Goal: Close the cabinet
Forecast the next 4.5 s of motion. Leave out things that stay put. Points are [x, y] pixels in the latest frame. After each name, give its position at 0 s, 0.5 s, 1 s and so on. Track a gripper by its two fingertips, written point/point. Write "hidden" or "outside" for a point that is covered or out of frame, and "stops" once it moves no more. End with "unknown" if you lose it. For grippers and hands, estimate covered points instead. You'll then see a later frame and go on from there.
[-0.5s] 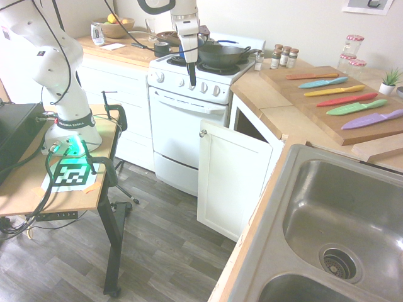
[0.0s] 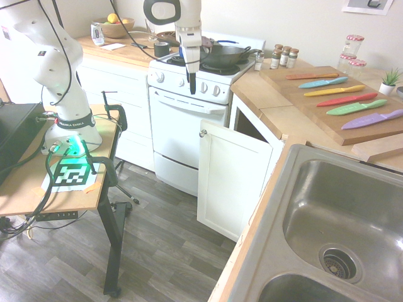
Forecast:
white cabinet door: [232, 182] [232, 182] [232, 182] [232, 182] [232, 182] [232, 182] [232, 182] [232, 182] [235, 181] [242, 176]
gripper: [193, 92]/[191, 82] [198, 120]/[197, 108] [205, 141]/[204, 129] [208, 149]/[207, 137] [209, 150]/[208, 138] [210, 145]/[209, 138] [210, 137]/[210, 136] [211, 131]/[211, 131] [220, 131]/[220, 131] [228, 113]/[228, 113]

